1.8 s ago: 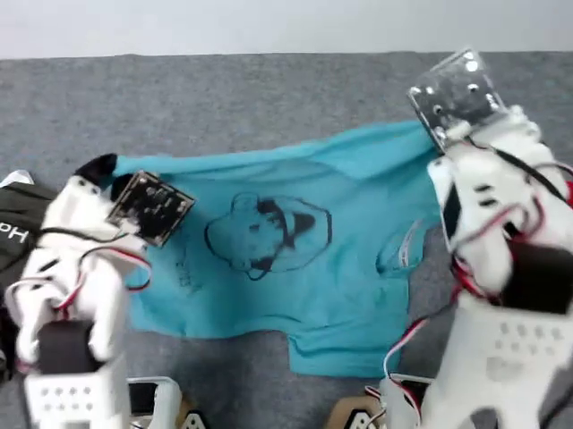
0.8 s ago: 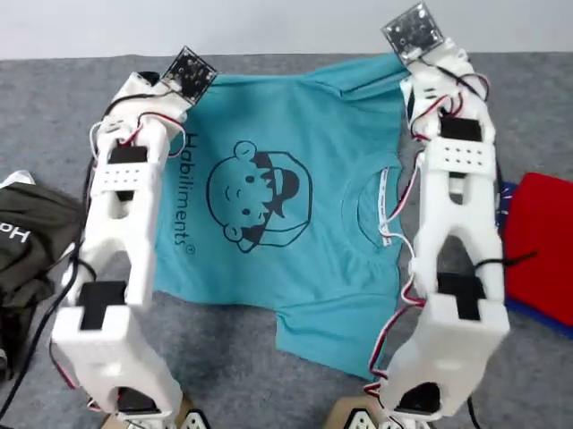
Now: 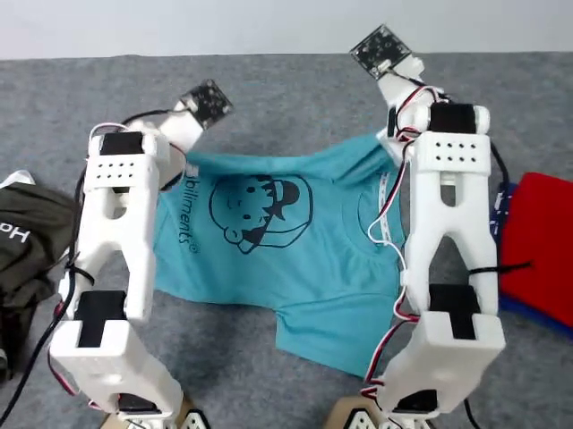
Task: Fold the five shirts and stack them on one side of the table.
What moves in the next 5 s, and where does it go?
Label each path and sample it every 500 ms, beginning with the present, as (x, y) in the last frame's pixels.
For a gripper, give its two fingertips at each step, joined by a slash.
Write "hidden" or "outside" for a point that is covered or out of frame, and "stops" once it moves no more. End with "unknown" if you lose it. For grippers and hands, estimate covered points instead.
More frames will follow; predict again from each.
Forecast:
teal printed T-shirt: (290, 243) (287, 256) (286, 264) (286, 268) (285, 269) (285, 269) (283, 268) stops
left gripper: (165, 173)/(169, 170) (153, 211)/(158, 207) (149, 227)/(153, 223) (145, 231)/(150, 228) (142, 233)/(142, 226) (149, 244)/(133, 224) (142, 230)/(127, 211) (132, 213)/(123, 197) (135, 202)/(131, 191) (159, 210)/(155, 204) (138, 210)/(134, 204)
right gripper: (396, 154)/(400, 150) (392, 192)/(397, 188) (390, 253)/(395, 249) (385, 312)/(389, 309) (378, 327)/(385, 321) (373, 342)/(387, 328) (372, 320)/(387, 307) (372, 293)/(388, 281) (372, 260)/(385, 251) (369, 224)/(376, 221) (370, 221)/(376, 218)

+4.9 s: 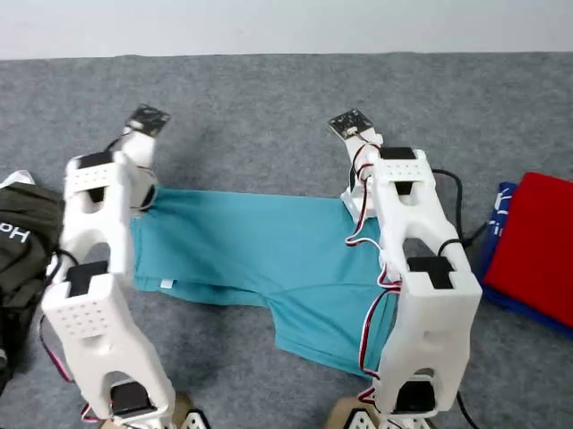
left gripper: (141, 214)/(137, 209) (129, 197)/(124, 191) (138, 194)/(134, 188) (137, 199)/(132, 195) (91, 188)/(86, 184) (87, 179)/(80, 176) (124, 208)/(117, 206) (115, 242)/(108, 240) (128, 243)/(121, 241) (197, 241)/(191, 238) (295, 303)/(294, 291)
right gripper: (370, 221)/(376, 218) (370, 221)/(376, 218) (370, 221)/(376, 218) (370, 221)/(377, 218) (371, 221)/(377, 218) (370, 225)/(377, 222) (368, 248)/(375, 246) (345, 284)/(352, 281) (365, 287)/(372, 283) (433, 276)/(440, 273) (520, 311)/(527, 313)

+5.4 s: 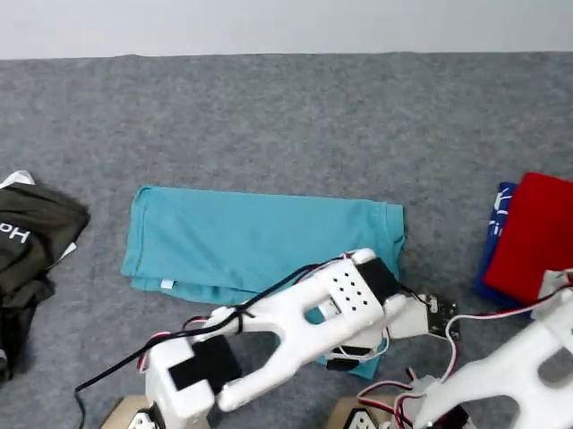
teal printed T-shirt: (279, 267) (278, 265) (275, 261) (265, 248) stops
left gripper: (326, 365)/(327, 338) (331, 355)/(332, 340) (334, 334)/(334, 327) (326, 274)/(325, 267) (320, 255)/(319, 248) (313, 250)/(311, 244) (293, 263)/(289, 257) (264, 266)/(256, 261) (220, 255)/(205, 250) (177, 243)/(153, 239) (151, 238)/(123, 234)
right gripper: (550, 336)/(556, 340) (555, 342)/(561, 346) (558, 346)/(564, 350) (551, 340)/(557, 343) (542, 332)/(549, 336) (541, 332)/(548, 336) (540, 332)/(547, 335) (536, 328)/(542, 332) (526, 320)/(533, 323) (516, 312)/(523, 314) (510, 307)/(517, 309)

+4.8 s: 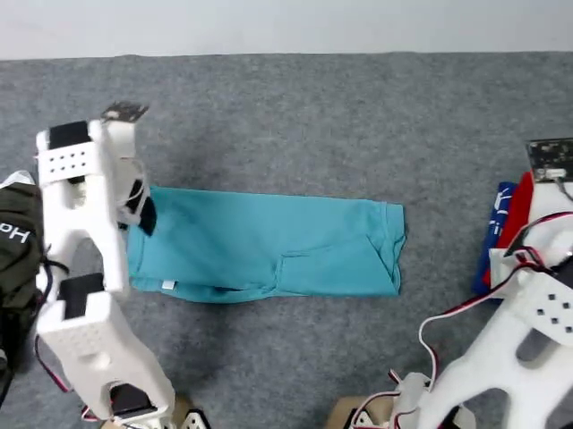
teal printed T-shirt: (263, 245) (263, 245) (263, 245) (263, 245) (273, 246) (298, 247) (318, 249) (326, 251) (327, 255) stops
left gripper: (150, 236)/(123, 232) (153, 240)/(124, 236) (159, 242)/(125, 238) (157, 248)/(135, 245) (170, 233)/(163, 232) (231, 220)/(224, 217) (296, 229)/(290, 225) (346, 247)/(341, 241) (346, 246)/(341, 240) (335, 250)/(330, 243) (335, 266)/(330, 261)
right gripper: (510, 307)/(517, 309) (509, 306)/(516, 307) (509, 306)/(516, 307) (508, 306)/(515, 308) (505, 308)/(513, 310) (502, 311)/(509, 313) (502, 311)/(509, 313) (502, 311)/(509, 313) (502, 311)/(509, 313) (494, 304)/(502, 306) (481, 293)/(489, 295)

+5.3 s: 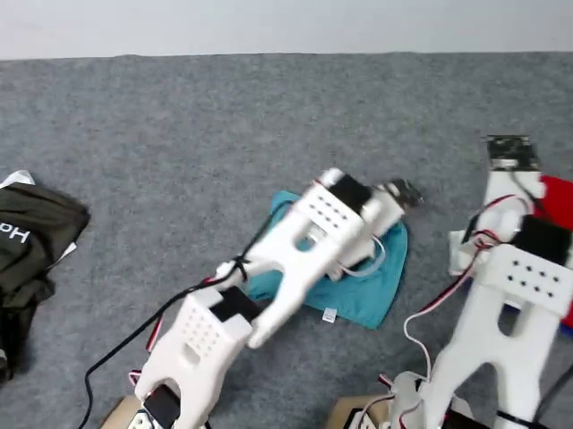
left gripper: (336, 276)/(330, 271) (334, 270)/(329, 265) (345, 294)/(341, 288) (350, 308)/(347, 302) (284, 246)/(278, 240) (196, 221)/(188, 217) (154, 245)/(146, 243) (145, 255)/(137, 253) (143, 262)/(135, 259) (143, 266)/(135, 263) (143, 267)/(135, 265)
right gripper: (474, 287)/(481, 289) (503, 296)/(510, 299) (530, 305)/(537, 308) (546, 310)/(552, 313) (502, 292)/(508, 294) (418, 252)/(426, 252) (382, 231)/(391, 231) (375, 226)/(387, 226) (374, 224)/(390, 225) (385, 225)/(400, 226) (387, 223)/(401, 225)

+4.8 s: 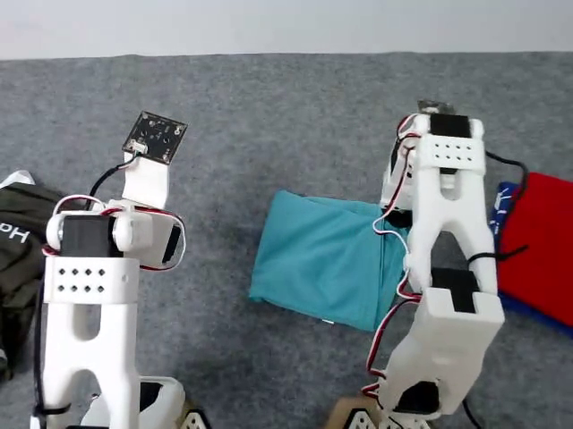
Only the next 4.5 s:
right gripper: (397, 226)/(408, 228) (372, 219)/(391, 220) (377, 228)/(390, 228) (401, 240)/(411, 240) (403, 234)/(415, 236) (386, 237)/(405, 235) (379, 228)/(400, 225) (377, 214)/(397, 212) (376, 209)/(392, 208) (375, 205)/(389, 205)

